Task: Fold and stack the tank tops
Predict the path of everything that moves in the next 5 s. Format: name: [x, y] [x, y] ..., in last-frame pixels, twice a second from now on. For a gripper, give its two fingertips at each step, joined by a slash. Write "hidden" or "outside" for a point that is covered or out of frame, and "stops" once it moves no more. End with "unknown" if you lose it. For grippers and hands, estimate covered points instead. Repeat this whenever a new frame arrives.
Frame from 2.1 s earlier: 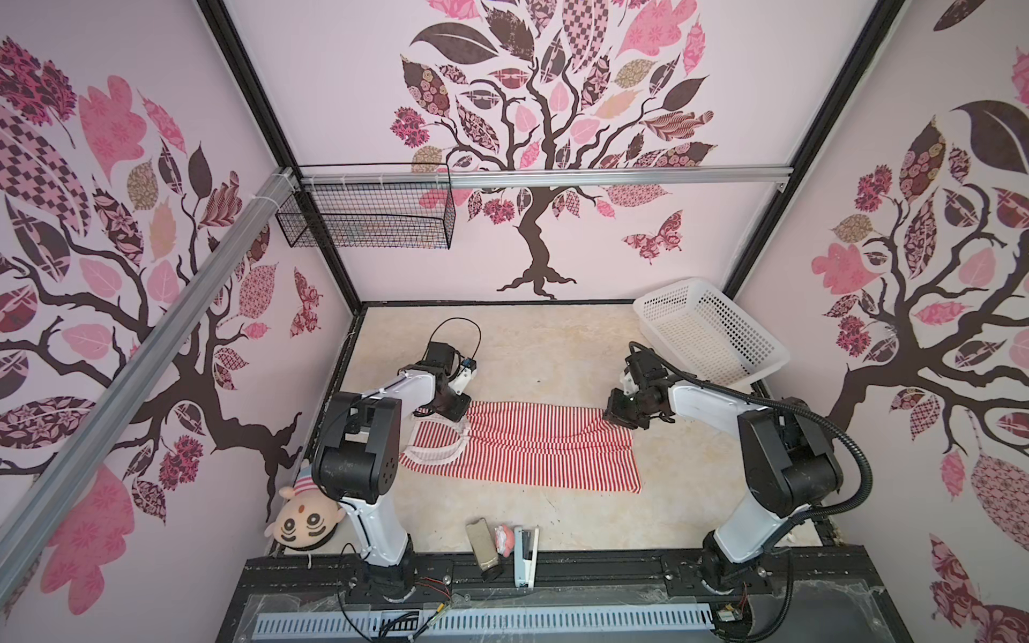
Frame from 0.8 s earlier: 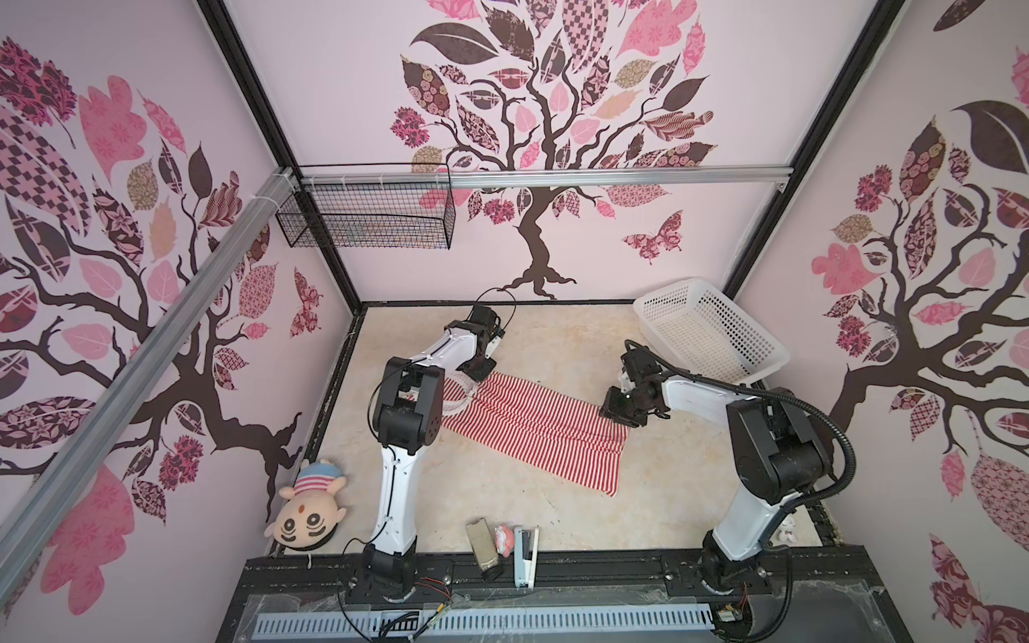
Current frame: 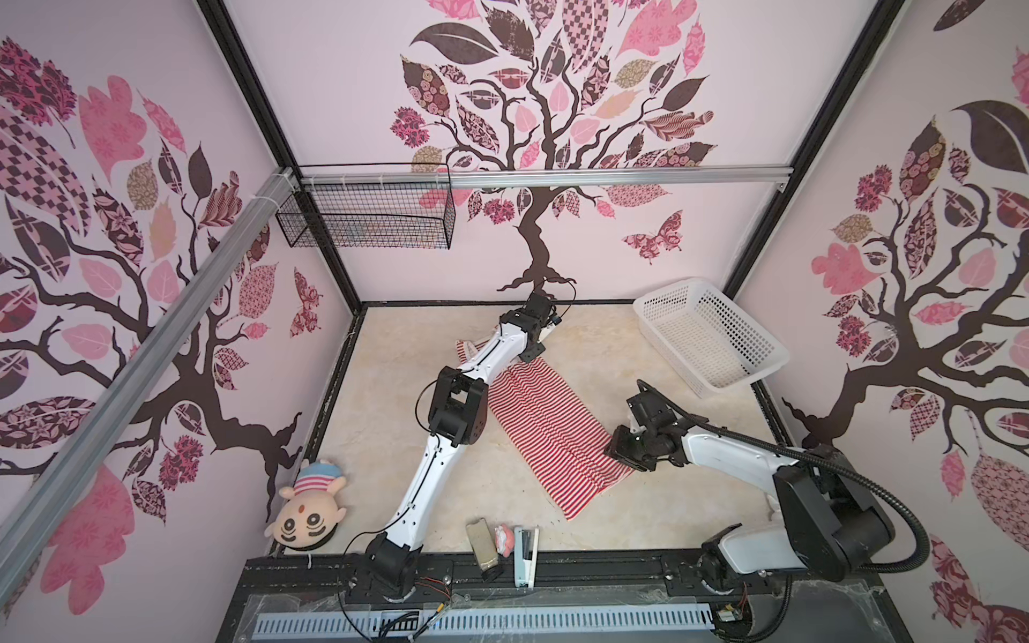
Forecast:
red and white striped tank top: [545, 424] [534, 430] [535, 431] [535, 429] [532, 419] [528, 412] stops
left gripper: [529, 362]/[535, 357] [526, 357]/[534, 351] [504, 365]/[516, 356] [488, 394]/[497, 386] [498, 378]/[506, 372] [502, 369]/[509, 365] [481, 377]/[492, 365] [468, 433]/[481, 419] [456, 491]/[472, 477] [468, 507]/[483, 495] [479, 508]/[491, 498]
right gripper: [606, 452]/[611, 457] [579, 465]/[585, 471] [576, 449]/[583, 460] [574, 459]/[581, 469] [568, 469]/[574, 476] [558, 476]/[562, 481] [538, 452]/[546, 465] [554, 461]/[561, 476] [571, 473]/[578, 489] [567, 478]/[575, 493] [564, 481]/[572, 495]

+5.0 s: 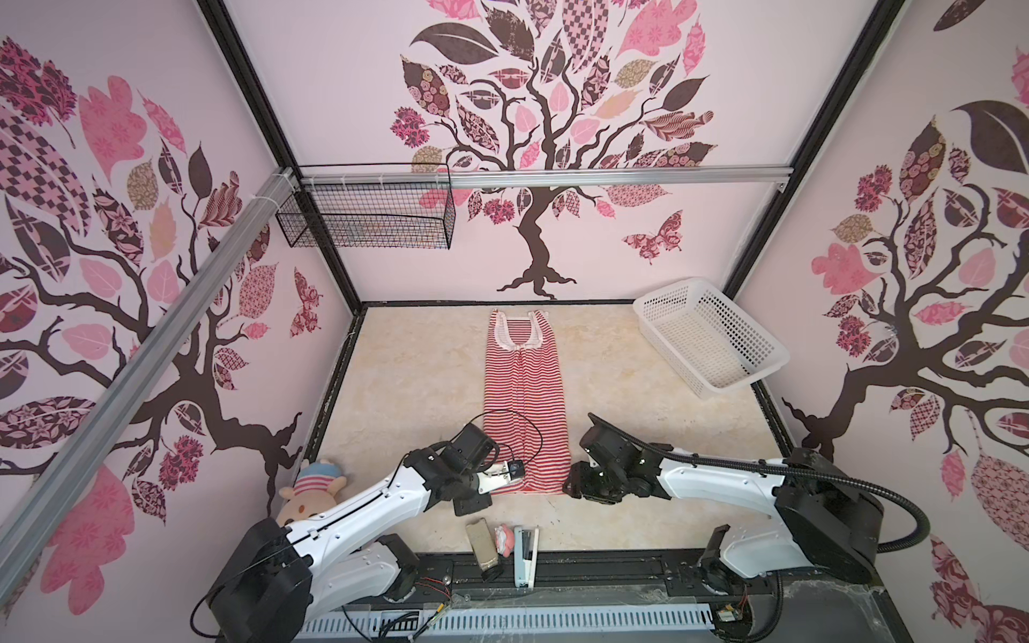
red and white striped tank top: [524, 410] [524, 410] [524, 410] [524, 410] [525, 410] [529, 413] [532, 417] [532, 402] stops
left gripper: [479, 508]/[490, 498] [484, 508]/[494, 498] [487, 506]/[494, 500] [489, 504]/[494, 499] [490, 502]/[495, 497] [490, 501]/[495, 497] [487, 498]/[492, 493] [491, 463]/[496, 459] [496, 419]/[501, 414] [496, 401]/[500, 396] [497, 402]/[502, 397]
right gripper: [564, 481]/[572, 495] [561, 482]/[567, 492] [560, 484]/[564, 490] [564, 485]/[567, 490] [563, 482]/[566, 487] [569, 484]/[573, 489] [574, 481]/[577, 486] [571, 446]/[574, 451] [568, 404]/[571, 409] [566, 390]/[569, 395] [564, 389]/[567, 394]

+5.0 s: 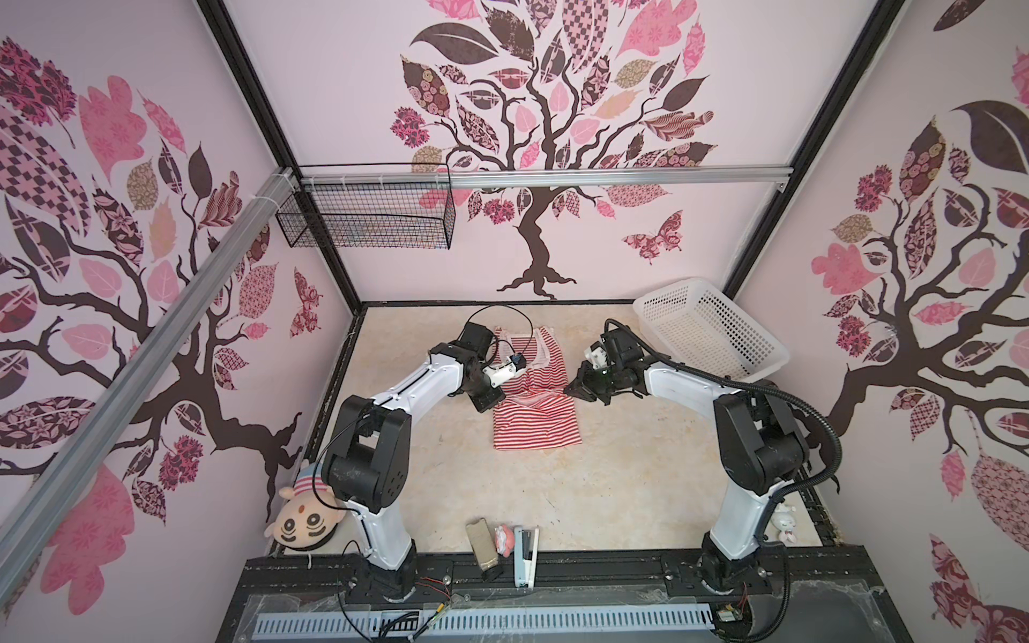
left gripper: [497, 402]/[502, 397] [497, 399]/[502, 394] [498, 392]/[503, 387] [497, 381]/[502, 377] [497, 376]/[502, 371] [496, 376]/[501, 369] [486, 384]/[499, 368] [497, 431]/[512, 415] [501, 429]/[510, 420] [497, 443]/[504, 436] [493, 454]/[501, 447]
right gripper: [564, 389]/[568, 394] [561, 384]/[564, 389] [563, 379]/[566, 384] [560, 368]/[563, 373] [558, 362]/[563, 369] [555, 360]/[565, 370] [560, 363]/[573, 377] [565, 399]/[575, 407] [558, 398]/[568, 408] [555, 421]/[566, 432] [556, 437]/[567, 448]

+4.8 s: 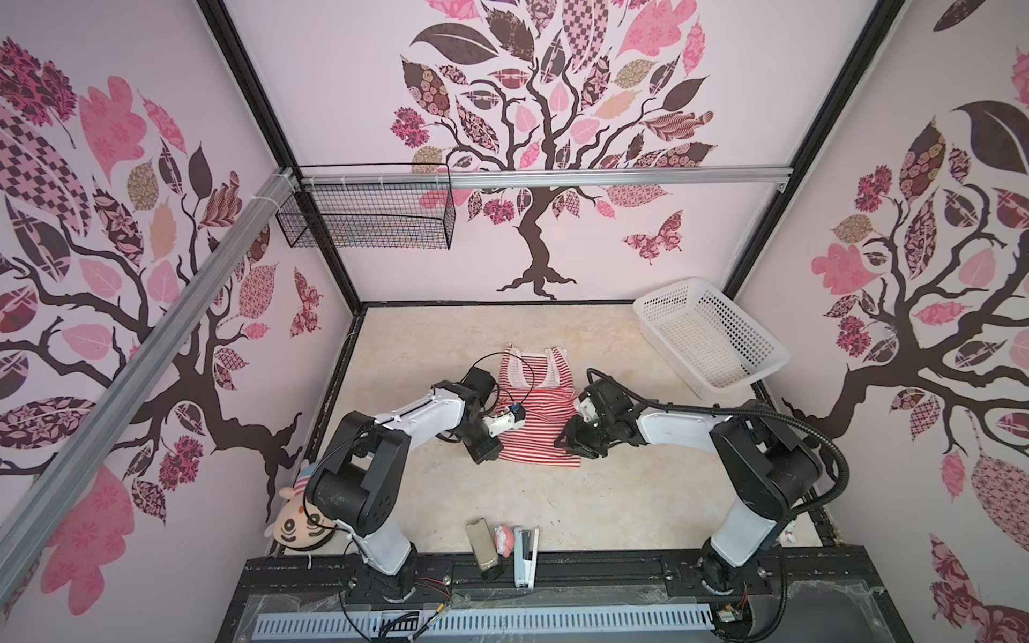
left gripper: [494, 457]/[500, 450] [493, 450]/[502, 441] [492, 444]/[505, 433] [492, 438]/[507, 425] [493, 431]/[508, 418] [494, 429]/[509, 416] [499, 442]/[513, 429] [498, 455]/[513, 442] stops
right gripper: [555, 442]/[566, 453] [558, 429]/[569, 439] [562, 416]/[572, 425] [565, 404]/[575, 412] [566, 393]/[576, 401] [567, 387]/[577, 395] [566, 402]/[575, 409] [564, 400]/[572, 407] [563, 397]/[571, 404] stops

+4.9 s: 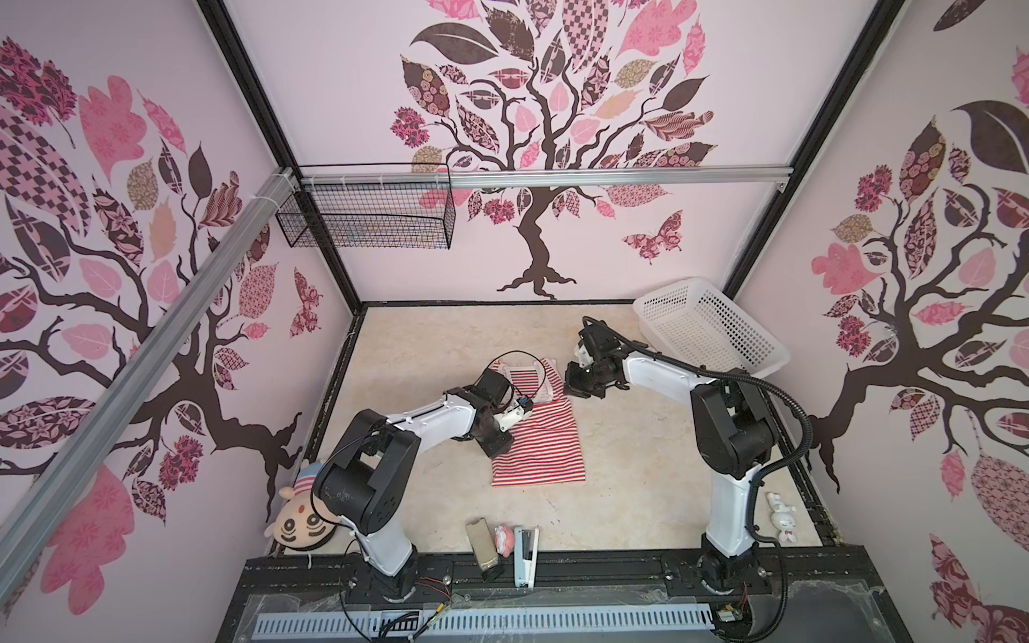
left gripper: [497, 457]/[511, 444] [496, 457]/[510, 442] [494, 457]/[507, 442] [495, 454]/[504, 445] [496, 448]/[504, 439] [497, 440]/[505, 432] [488, 447]/[499, 436] [476, 457]/[491, 443] [466, 485]/[486, 469] [471, 491]/[489, 475] [476, 496]/[492, 481]
right gripper: [563, 389]/[571, 395] [556, 394]/[564, 401] [550, 408]/[556, 413] [551, 406]/[557, 411] [554, 422]/[561, 427] [557, 443]/[565, 449] [560, 454]/[570, 462] [562, 463]/[575, 473] [568, 474]/[580, 485] stops

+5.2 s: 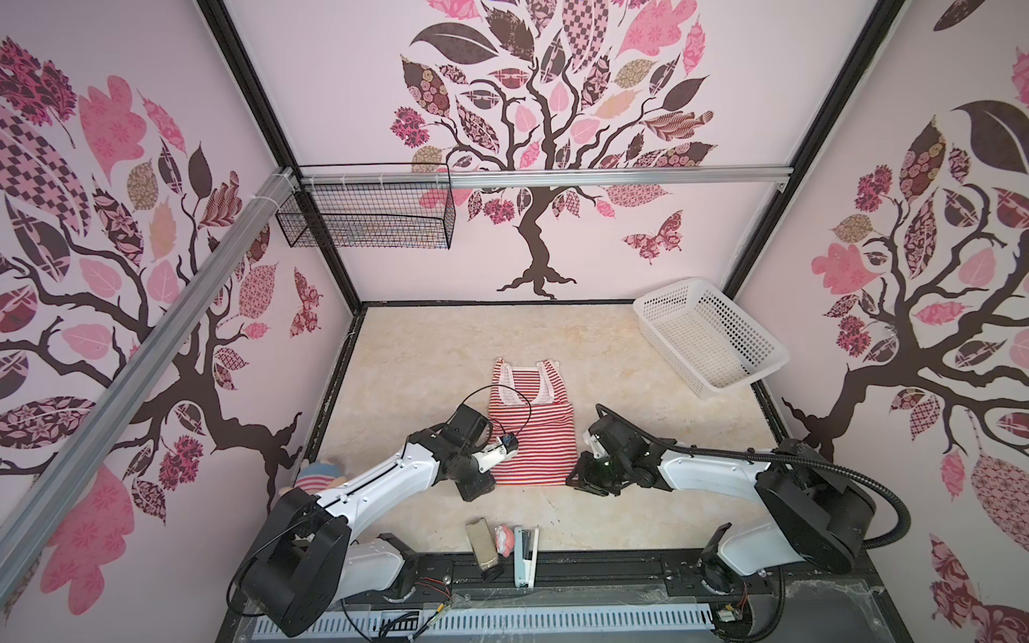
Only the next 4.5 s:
red and white striped tank top: [531, 426] [531, 426] [531, 426] [532, 427] [536, 436] [539, 440] [539, 428] [537, 407] [539, 387] [540, 385]
left gripper: [478, 498]/[494, 484] [481, 496]/[496, 483] [486, 491]/[497, 482] [491, 488]/[497, 482] [491, 488]/[496, 484] [493, 473]/[498, 468] [500, 429]/[505, 424] [502, 389]/[506, 384] [506, 370]/[511, 365] [502, 382]/[507, 378]
right gripper: [566, 481]/[577, 489] [564, 479]/[574, 488] [565, 481]/[571, 487] [569, 481]/[573, 486] [577, 482]/[580, 486] [581, 469]/[584, 474] [579, 429]/[582, 434] [572, 397]/[576, 402] [571, 371]/[574, 376] [573, 384]/[576, 389]

